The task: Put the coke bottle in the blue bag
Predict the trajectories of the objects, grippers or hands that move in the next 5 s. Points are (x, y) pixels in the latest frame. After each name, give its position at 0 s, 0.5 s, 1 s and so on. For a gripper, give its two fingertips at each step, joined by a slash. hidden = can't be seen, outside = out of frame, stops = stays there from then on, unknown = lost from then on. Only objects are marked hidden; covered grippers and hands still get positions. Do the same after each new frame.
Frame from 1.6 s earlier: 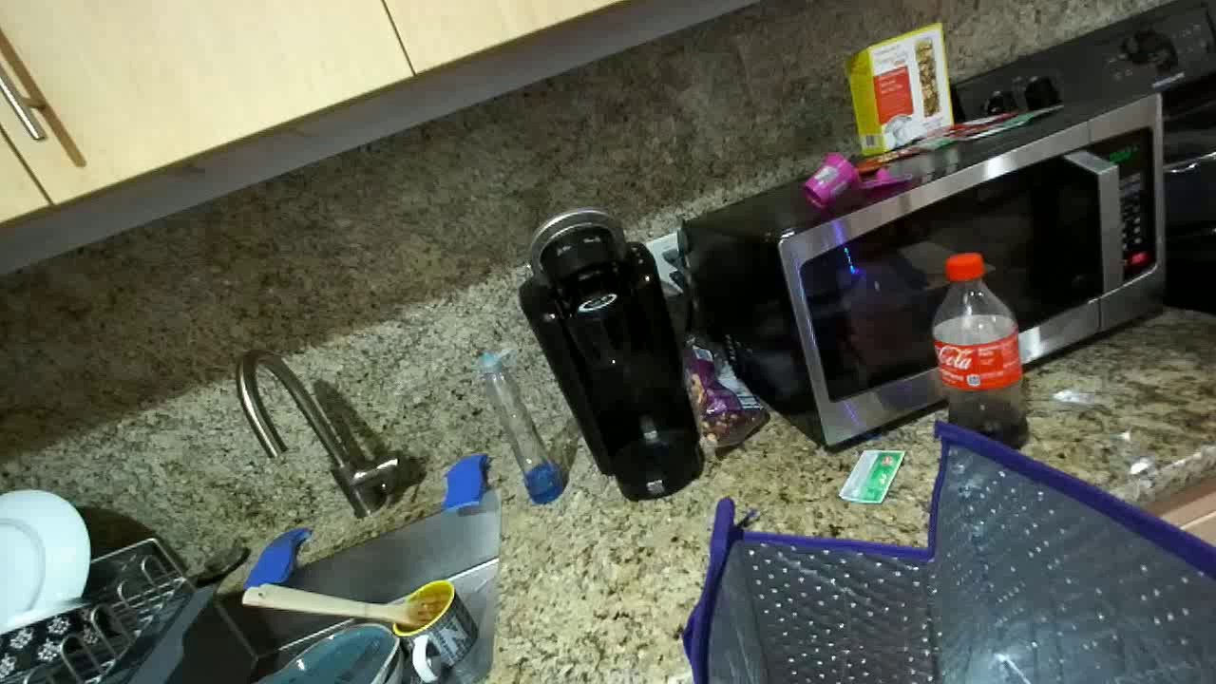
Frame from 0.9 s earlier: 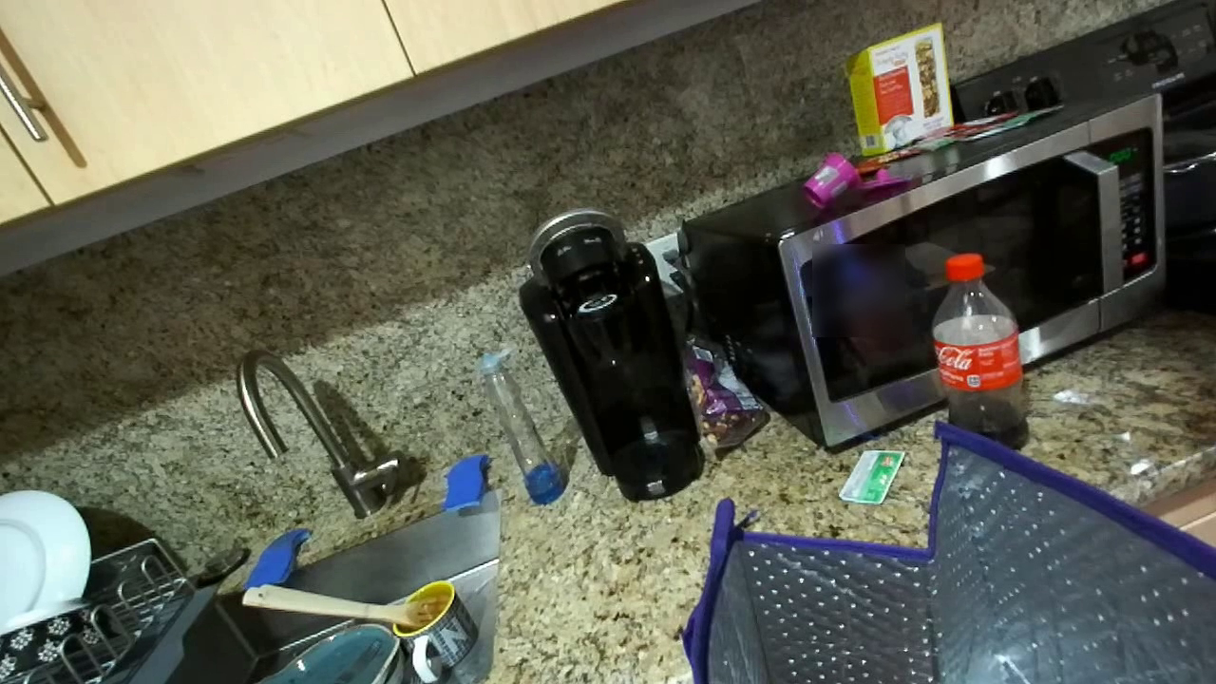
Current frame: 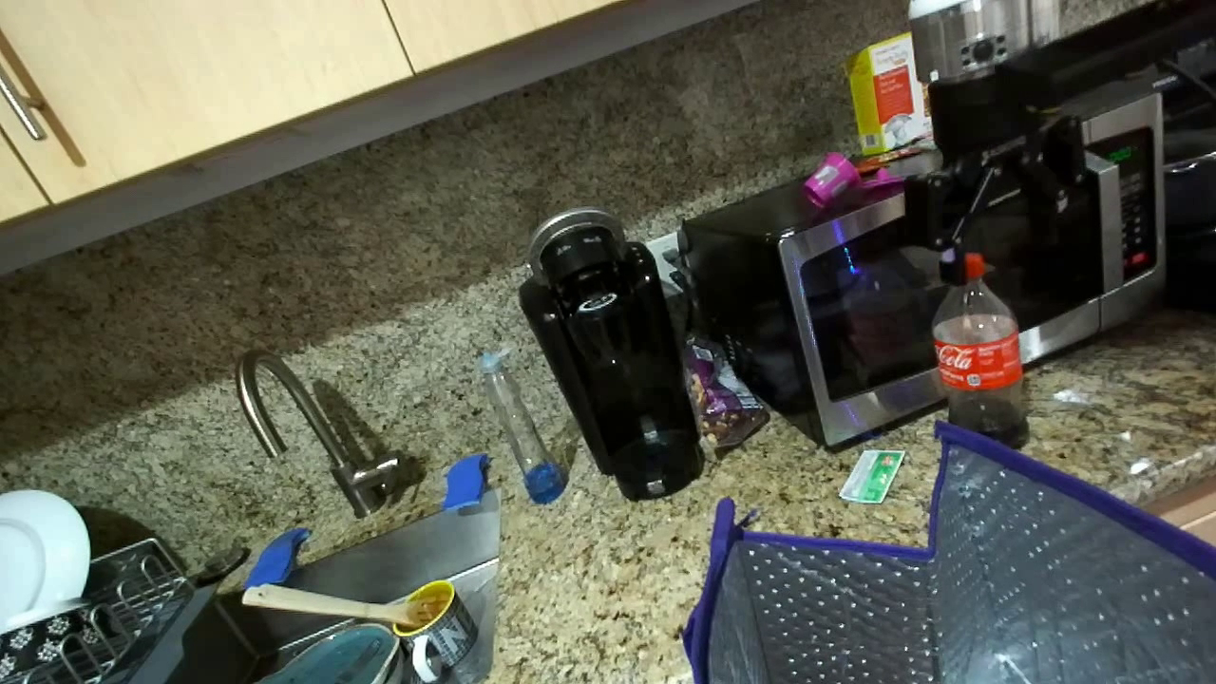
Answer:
black robot gripper: (954, 279)/(1068, 232) (946, 279)/(1045, 241) (939, 279)/(1023, 249) (938, 279)/(999, 258) (950, 278)/(977, 266) (936, 282)/(987, 264) (918, 285)/(1009, 256) (908, 283)/(1015, 248) (921, 286)/(1026, 253) (938, 288)/(1019, 261) (956, 289)/(1005, 270)

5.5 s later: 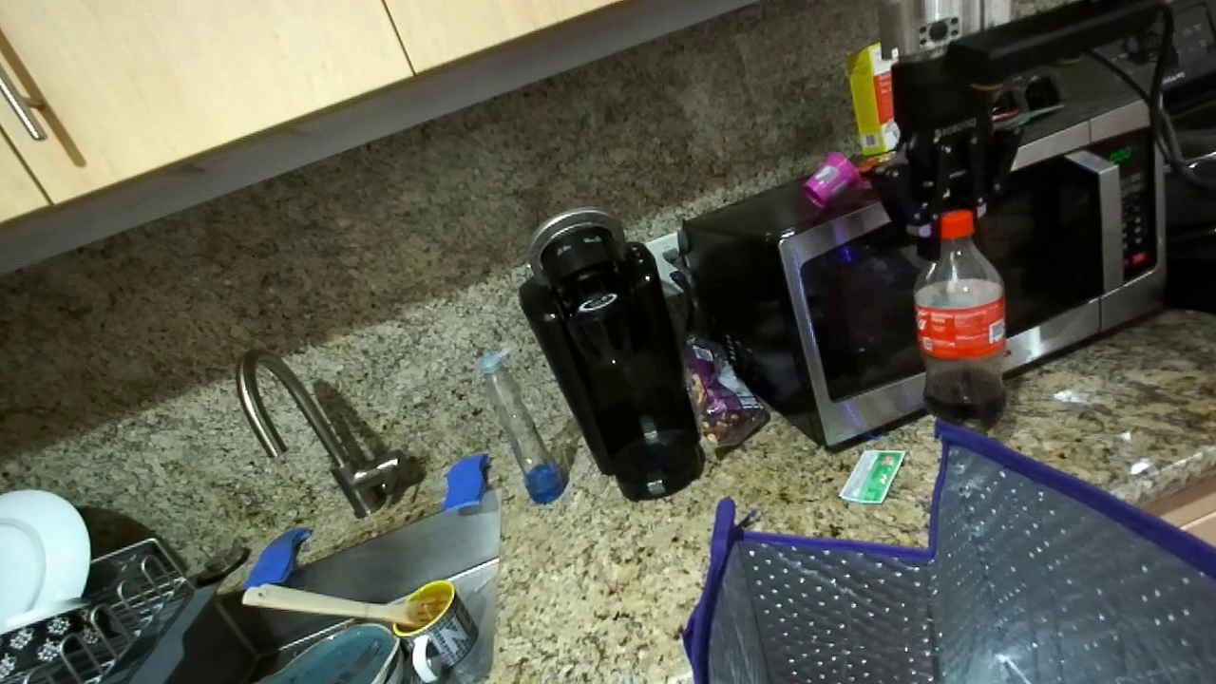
coke bottle: (961, 327) (1022, 289) (1031, 410) (1036, 542) (1041, 674) hidden hidden hidden hidden hidden hidden
black robot gripper: (929, 253)/(980, 228) (974, 181)/(1025, 146) (985, 316)/(1039, 288) (994, 465)/(1052, 446) (1003, 614)/(1064, 604) outside outside outside outside (1006, 482)/(1142, 505) (1064, 332)/(1170, 334)

